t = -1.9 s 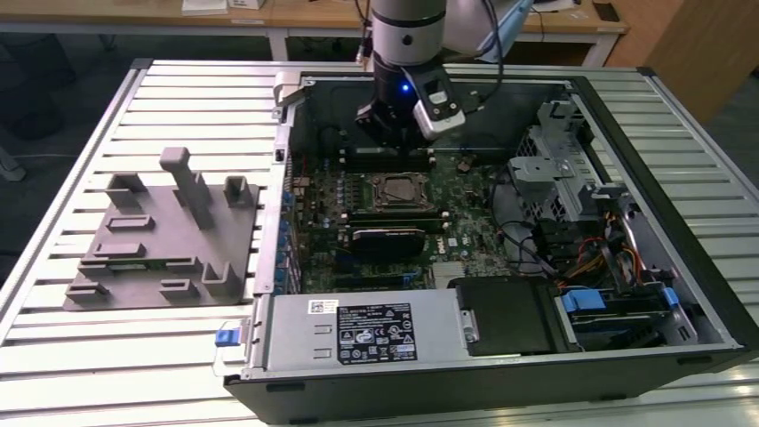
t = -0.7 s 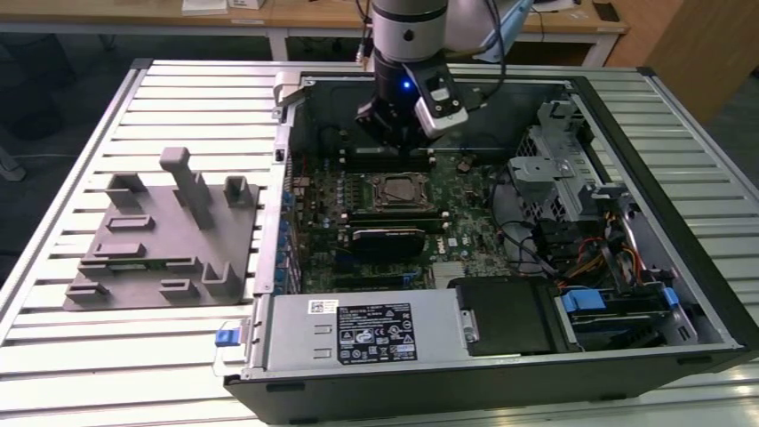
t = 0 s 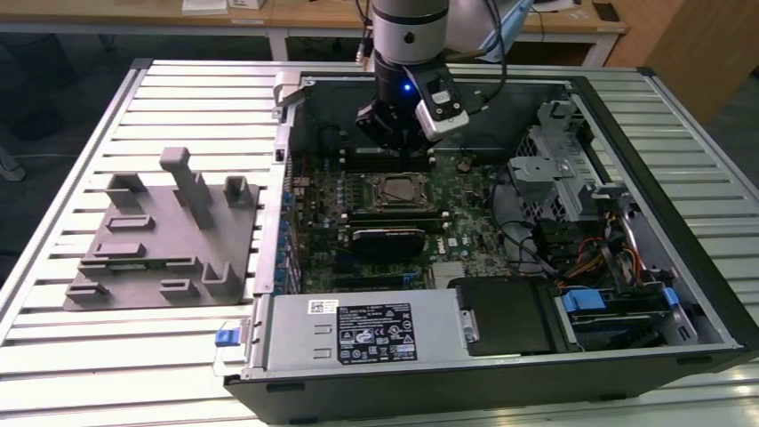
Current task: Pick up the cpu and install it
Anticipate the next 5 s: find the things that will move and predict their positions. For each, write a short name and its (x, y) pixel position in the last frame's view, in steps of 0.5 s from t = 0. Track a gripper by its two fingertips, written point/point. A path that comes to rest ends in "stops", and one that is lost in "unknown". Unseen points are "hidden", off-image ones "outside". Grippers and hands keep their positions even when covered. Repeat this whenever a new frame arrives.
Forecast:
gripper: (405, 166)/(404, 166) (405, 167)/(405, 167) (405, 166)/(405, 166) (405, 167)/(405, 167) (406, 173)/(406, 173) (407, 179)/(407, 179) (407, 184)/(407, 184) (406, 187)/(406, 187) (402, 190)/(402, 190) (397, 192)/(397, 192) (396, 194)/(395, 194)

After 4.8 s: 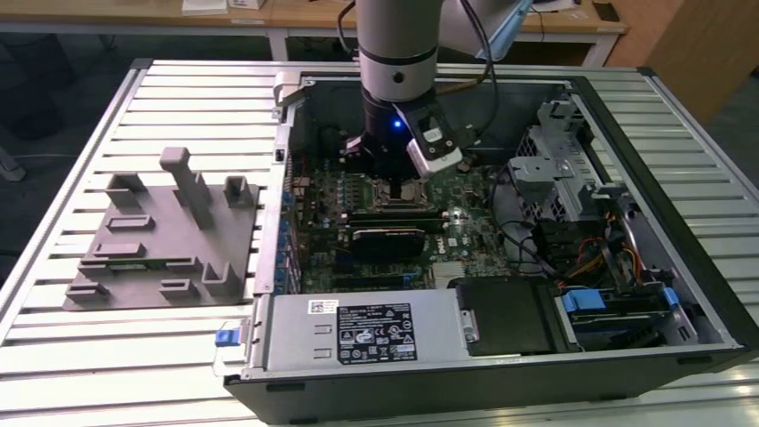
gripper: (396, 194)/(395, 194) (396, 194)/(395, 194) (393, 195)/(393, 195) (392, 196)/(391, 196) (391, 196)/(391, 196) (388, 199)/(388, 199) (384, 201)/(383, 201) (382, 202)/(381, 202) (379, 202)/(379, 202) stops

